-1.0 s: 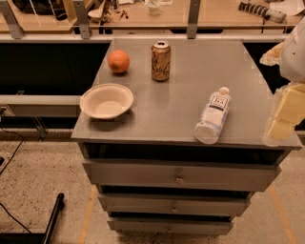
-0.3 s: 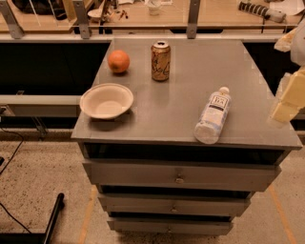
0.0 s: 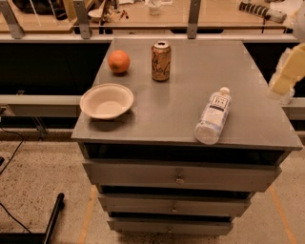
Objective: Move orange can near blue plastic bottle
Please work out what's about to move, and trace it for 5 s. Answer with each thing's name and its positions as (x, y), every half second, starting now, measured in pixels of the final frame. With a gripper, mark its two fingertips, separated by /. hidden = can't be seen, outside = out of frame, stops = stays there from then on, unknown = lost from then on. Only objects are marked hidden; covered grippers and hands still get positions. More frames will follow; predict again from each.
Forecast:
robot gripper with yellow fingers: (273, 95)/(286, 23) (258, 60)/(284, 7) (239, 38)/(268, 1) (234, 40)/(264, 2) (211, 42)/(242, 3) (185, 48)/(218, 11) (165, 62)/(199, 30) (157, 66)/(191, 35) (151, 67)/(185, 37) (147, 65)/(176, 41) (142, 63)/(168, 44)

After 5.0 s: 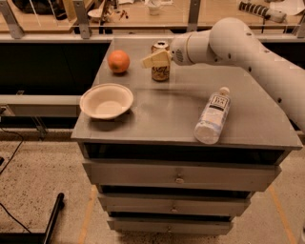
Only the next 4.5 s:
orange soda can: (161, 61) (161, 58) (163, 48) (173, 42) (187, 49) (197, 61) (199, 75) (198, 82) (197, 89) (197, 89)
robot gripper with yellow fingers: (142, 63)/(168, 44) (146, 53)/(159, 44) (150, 40)/(161, 31) (159, 32)/(172, 24) (173, 39)/(187, 30) (184, 51)/(198, 41) (187, 67)/(201, 55) (184, 77)/(201, 61) (178, 88)/(203, 63) (178, 92)/(214, 59)

